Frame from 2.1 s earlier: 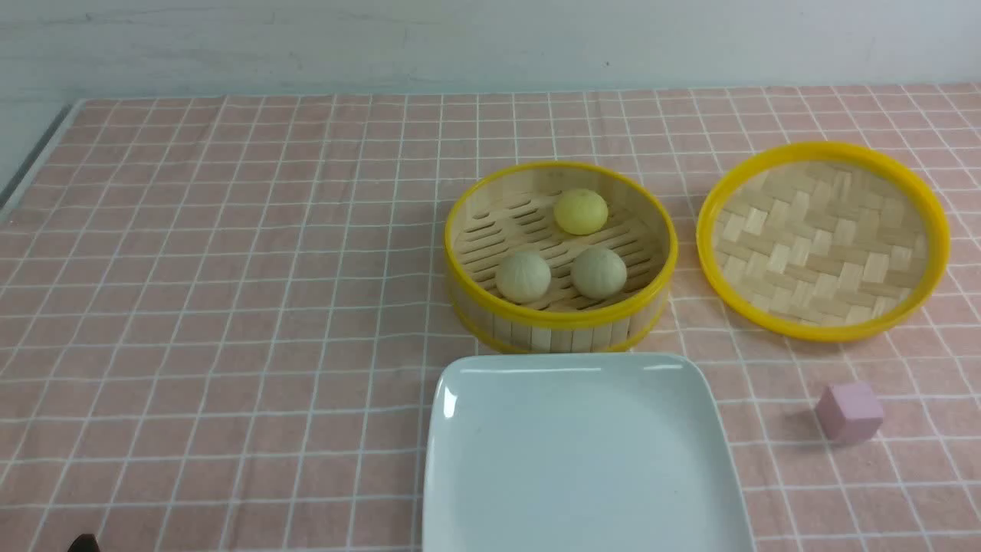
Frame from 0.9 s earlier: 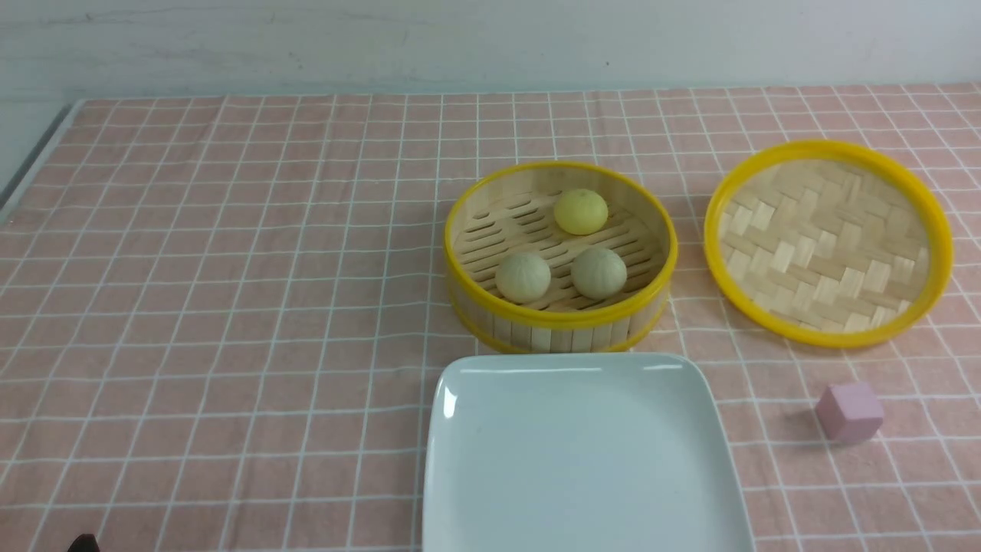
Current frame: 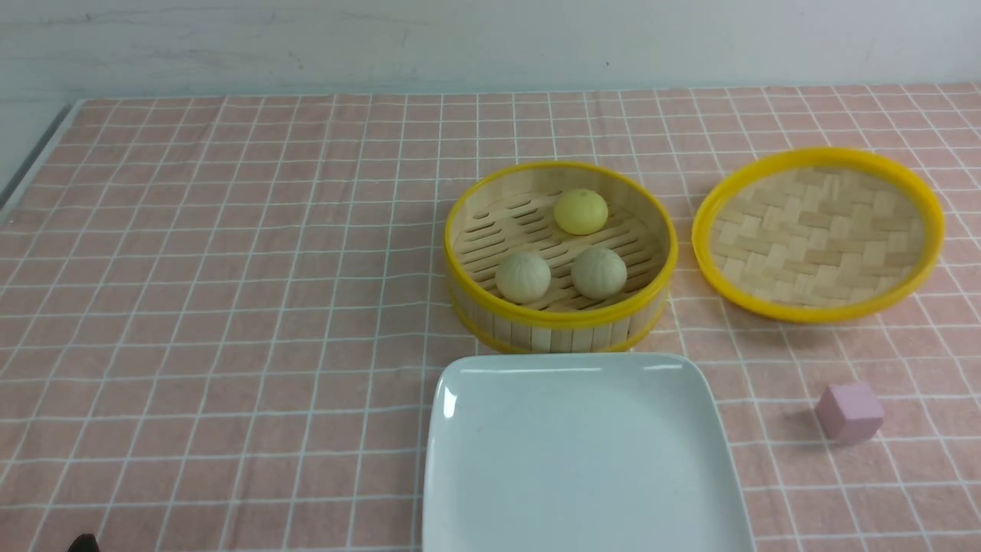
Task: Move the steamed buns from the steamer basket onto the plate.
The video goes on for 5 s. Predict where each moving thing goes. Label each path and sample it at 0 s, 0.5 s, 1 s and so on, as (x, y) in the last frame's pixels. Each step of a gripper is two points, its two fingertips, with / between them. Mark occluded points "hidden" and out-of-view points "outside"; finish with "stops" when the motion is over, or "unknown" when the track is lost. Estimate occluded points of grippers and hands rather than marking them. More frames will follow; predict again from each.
robot's left gripper: outside outside outside outside outside/(86, 508) (28, 493)/(72, 457) (22, 488)/(64, 452) (20, 486)/(62, 450) (36, 498)/(100, 473) outside/(85, 412) (77, 311)/(167, 322)
robot's right gripper: outside outside outside outside outside outside outside outside outside (969, 390)/outside (827, 164)/(855, 143)

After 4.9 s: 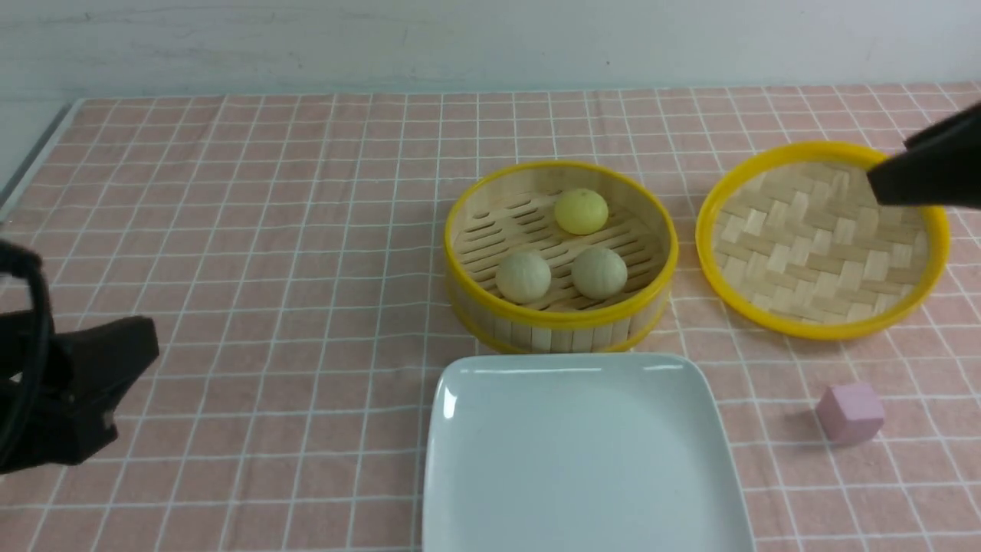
pale white bun: (599, 271) (599, 271) (599, 271) (599, 271) (598, 253) (650, 206) (663, 318) (652, 407) stops
robot's left gripper: (55, 327)/(149, 336) (129, 293)/(211, 304) (137, 294)/(218, 306) (134, 290)/(215, 302) (134, 289)/(215, 301) (134, 290)/(215, 302) (131, 286)/(213, 298) (131, 286)/(213, 297) (133, 288)/(214, 300) (137, 292)/(217, 305) (152, 313)/(230, 327)
robot's right gripper: (874, 187)/(906, 161) (667, 205)/(687, 183) (606, 240)/(625, 216) (591, 270)/(610, 250) (594, 250)/(595, 249) (644, 90)/(646, 89) (678, 357)/(680, 356) (644, 401)/(646, 397) (620, 305)/(660, 259) (624, 137)/(663, 110) (575, 193)/(607, 169)

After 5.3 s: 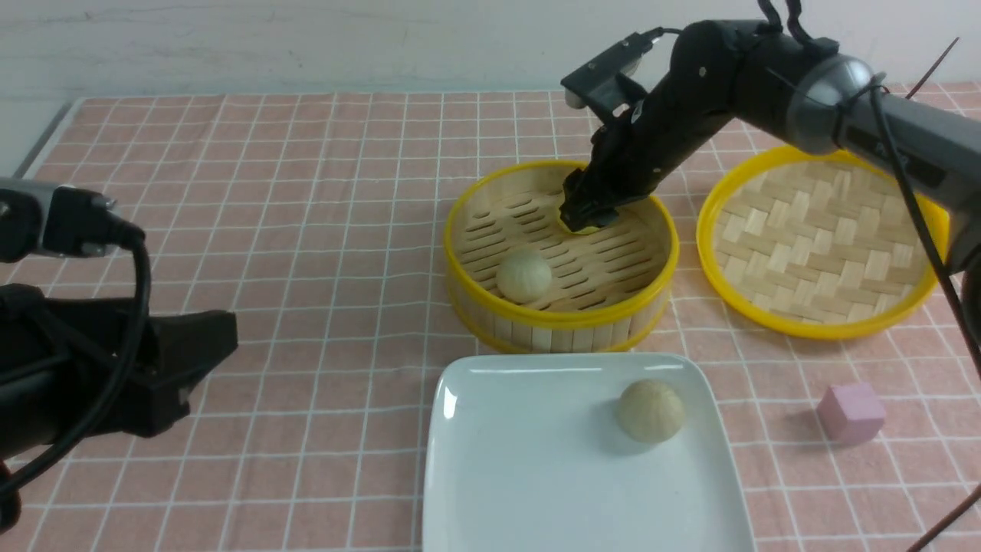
yellow bun: (581, 212) (581, 212) (613, 143) (635, 146) (609, 391) (579, 425) (581, 425) (579, 439) (577, 454) stops
robot's left gripper: (152, 314)/(231, 329) (161, 327)/(238, 343) (168, 329)/(230, 341) (154, 304)/(212, 314) (154, 304)/(212, 314) (156, 306)/(214, 316) (156, 305)/(214, 317) (157, 307)/(215, 319) (251, 272)/(299, 291) (346, 199)/(387, 223) (465, 210)/(506, 241)
robot's right gripper: (568, 222)/(599, 198) (565, 218)/(591, 198) (594, 189)/(595, 188) (637, 88)/(638, 87) (605, 407)/(605, 406) (575, 407)/(576, 405) (571, 410)/(581, 389) (563, 312)/(594, 258) (697, 119)/(746, 43) (824, 125)/(877, 38) (864, 154)/(916, 66)

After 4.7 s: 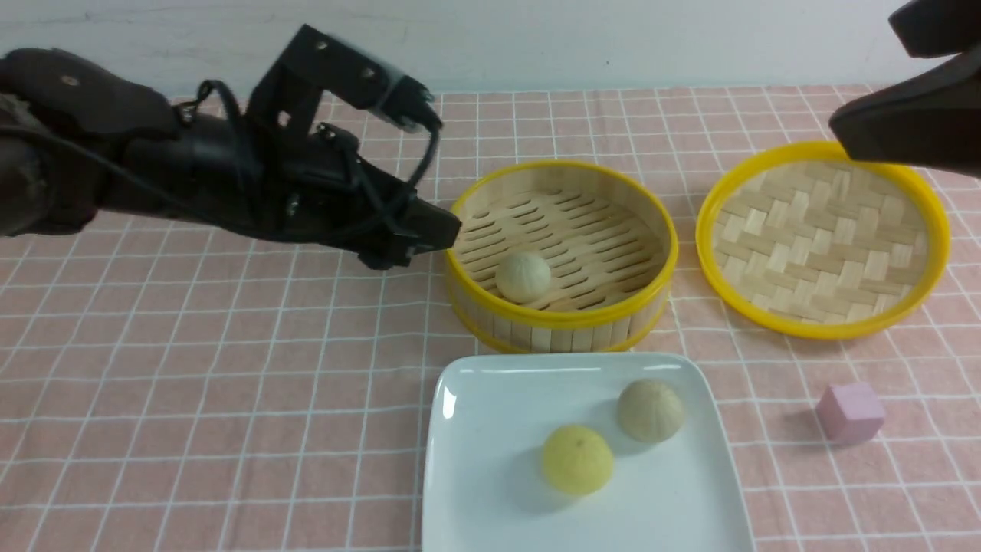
pale white bun: (523, 276) (523, 276) (523, 276) (524, 275) (521, 255) (495, 157) (469, 60) (416, 198) (433, 327) (488, 404) (494, 430)
robot's left gripper: (409, 202)/(448, 232) (489, 222)/(527, 254) (495, 232)/(532, 261) (498, 244)/(534, 273) (517, 263)/(524, 267) (538, 146)/(540, 148) (470, 45)/(474, 48) (390, 170)/(394, 173) (404, 328)/(407, 330) (489, 384)/(491, 386) (492, 413)/(495, 415)
robot's right gripper: (846, 130)/(899, 41) (868, 166)/(919, 79) (875, 183)/(923, 97) (875, 185)/(924, 99) (875, 185)/(924, 99) (875, 185)/(924, 99) (861, 181)/(902, 109) (845, 154)/(888, 84) (836, 157)/(878, 88) stops

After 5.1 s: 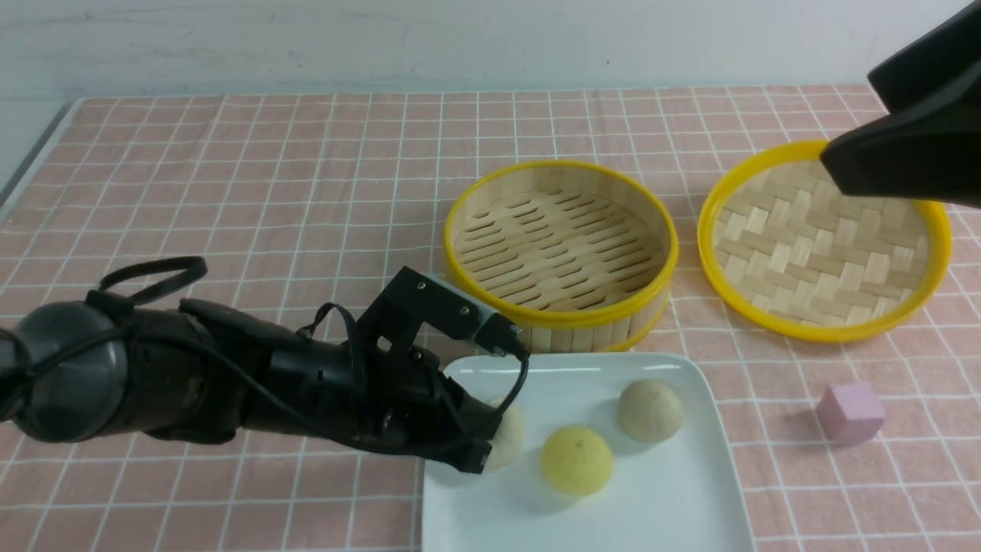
robot's left gripper: (490, 422)/(493, 424) (482, 423)/(508, 441) (398, 247)/(469, 286) (249, 96)/(330, 124) (238, 89)/(320, 116) (243, 90)/(323, 117) (277, 97)/(354, 126) (296, 96)/(372, 131) (297, 96)/(372, 131) (300, 96)/(375, 132) (318, 100)/(392, 137)
robot's right gripper: (839, 165)/(880, 96) (842, 173)/(882, 104) (846, 98)/(897, 28) outside outside outside outside outside outside outside outside

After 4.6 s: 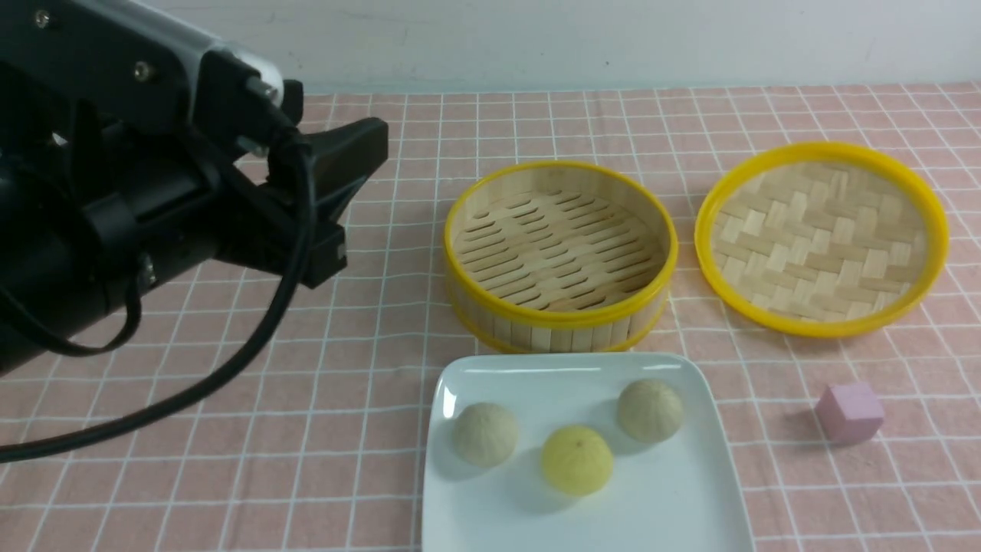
robot's left gripper: (304, 97)/(379, 134) (320, 100)/(395, 138) (342, 105)/(414, 146) (350, 107)/(421, 149) (363, 111)/(433, 155) (364, 111)/(434, 156) (366, 113)/(432, 155) (366, 113)/(431, 155) (366, 113)/(431, 155) (316, 100)/(385, 134) (85, 224)/(163, 224)

